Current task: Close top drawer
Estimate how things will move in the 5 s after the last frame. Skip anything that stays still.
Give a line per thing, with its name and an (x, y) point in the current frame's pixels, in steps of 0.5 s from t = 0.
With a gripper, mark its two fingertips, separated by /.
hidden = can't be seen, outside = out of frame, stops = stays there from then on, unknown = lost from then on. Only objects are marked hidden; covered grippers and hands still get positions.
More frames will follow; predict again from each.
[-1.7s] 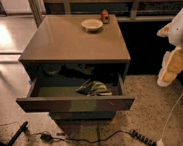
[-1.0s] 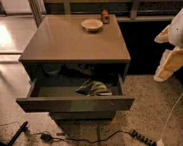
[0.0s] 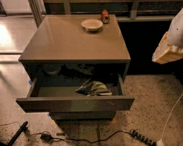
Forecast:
robot gripper: (154, 61)/(153, 58) (153, 68)/(152, 65) (151, 74)/(150, 72) (146, 92)/(145, 90) (141, 108)/(140, 106) (136, 106)/(135, 104) (131, 104)/(130, 102) (132, 111)/(131, 109) (128, 113)/(127, 111) (122, 111)/(121, 109) (113, 109)/(113, 107)

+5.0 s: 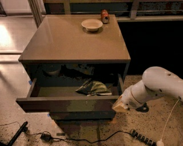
gray top drawer: (76, 94) (76, 94) (76, 94) (76, 93) (76, 92) (77, 90) stops
robot gripper: (113, 109)/(113, 107) (113, 109)/(112, 107) (113, 109)/(112, 107) (112, 110)/(113, 106) (112, 114)/(115, 101) (111, 118)/(117, 97) (112, 114)/(115, 101) (112, 108)/(112, 105) (110, 105)/(110, 103) (108, 102)/(108, 100) (106, 99)/(106, 97)

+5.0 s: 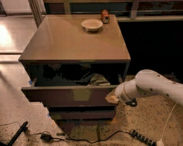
gray top drawer: (77, 89) (77, 89) (77, 87) (77, 85) (77, 83) stops
robot gripper: (106, 99)/(106, 97) (104, 105)/(108, 94) (103, 106)/(109, 92) (103, 106)/(110, 92) (103, 106)/(110, 91) (104, 103)/(108, 94) (105, 100)/(105, 98) (102, 97)/(102, 96) (102, 96)/(102, 95) (101, 96)/(102, 94) (99, 101)/(107, 90)

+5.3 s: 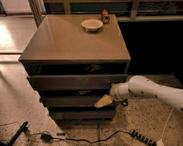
robot gripper: (96, 106)/(112, 85) (98, 103)/(109, 88) (99, 99)/(105, 91) (101, 96)/(103, 93) (101, 95)/(101, 93) (100, 91)/(100, 89) (99, 89)/(99, 88) (99, 89)/(99, 88) (99, 89)/(99, 88) (108, 96)/(108, 94) (117, 103)/(117, 101)

